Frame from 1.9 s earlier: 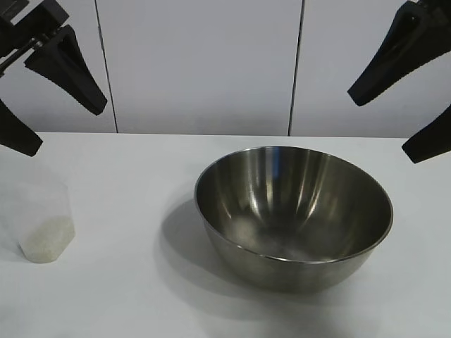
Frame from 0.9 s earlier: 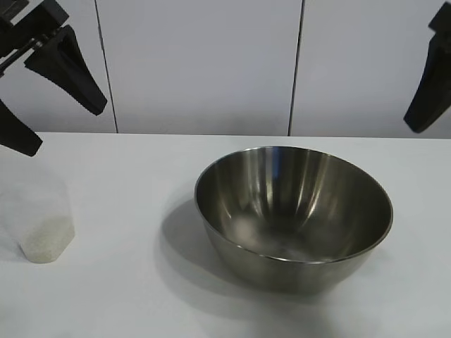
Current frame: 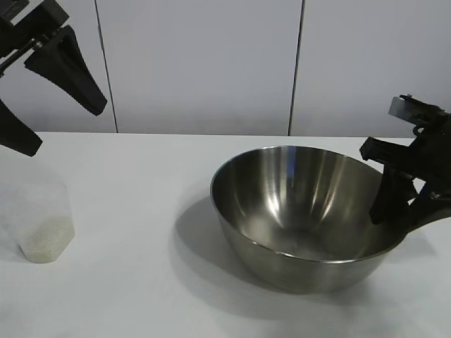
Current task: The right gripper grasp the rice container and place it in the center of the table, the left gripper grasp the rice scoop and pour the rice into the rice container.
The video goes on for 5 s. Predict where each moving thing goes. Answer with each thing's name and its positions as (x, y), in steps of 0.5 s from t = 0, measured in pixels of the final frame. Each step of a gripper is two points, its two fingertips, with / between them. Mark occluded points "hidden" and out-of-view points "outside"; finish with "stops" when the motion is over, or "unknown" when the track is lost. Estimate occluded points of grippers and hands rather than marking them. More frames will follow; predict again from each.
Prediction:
stainless steel bowl: (309, 219) (281, 182) (246, 178) (203, 200) (161, 223) stops
right gripper: (376, 219)/(399, 232) (349, 194)/(368, 201) (314, 190)/(334, 195) (272, 202)/(297, 210) (230, 214)/(260, 225) outside outside outside outside outside outside

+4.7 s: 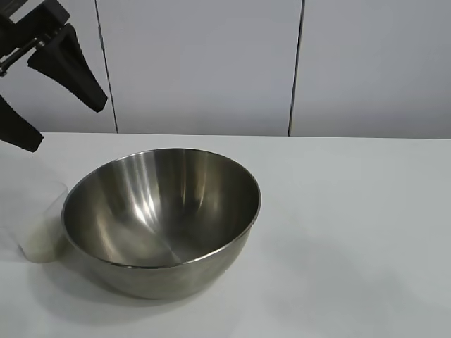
left gripper: (102, 106)/(38, 146) (102, 105)/(38, 145) (102, 105)/(38, 145) (98, 101)/(35, 136) (82, 87)/(20, 103) outside outside outside outside outside outside

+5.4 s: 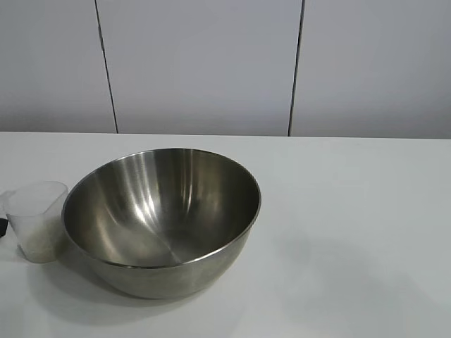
clear plastic rice scoop: (39, 221) (39, 221) (39, 219) (38, 220) (40, 220) (41, 221) (44, 221) (44, 221) (38, 214) (30, 185) (75, 156)
left gripper: (6, 223)/(2, 234) (15, 208)/(3, 218) (17, 202)/(3, 210) (15, 204)/(3, 212) (18, 207)/(5, 215) (20, 211)/(6, 219) (29, 221)/(9, 228) (31, 209)/(13, 215) (25, 195)/(9, 201) (11, 167)/(2, 170) (65, 122)/(56, 128)

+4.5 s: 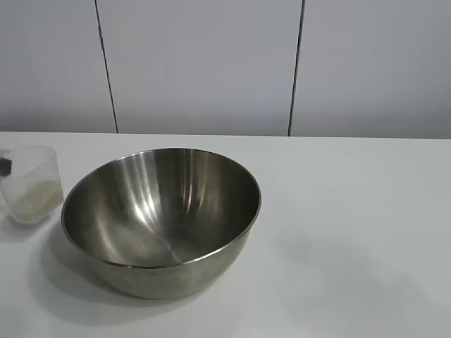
clear plastic rice scoop: (30, 184) (77, 154) (125, 125) (134, 122) (139, 124) (140, 122) (131, 110) (82, 67) (19, 62) (12, 136) (18, 170)
left gripper: (11, 166)/(1, 169) (67, 120)/(58, 126) (124, 74)/(115, 84) (152, 74)/(144, 84) (163, 74)/(154, 88) (166, 73)/(157, 87) (150, 65)/(141, 77) (86, 42)/(73, 44) (40, 41)/(18, 30) outside outside

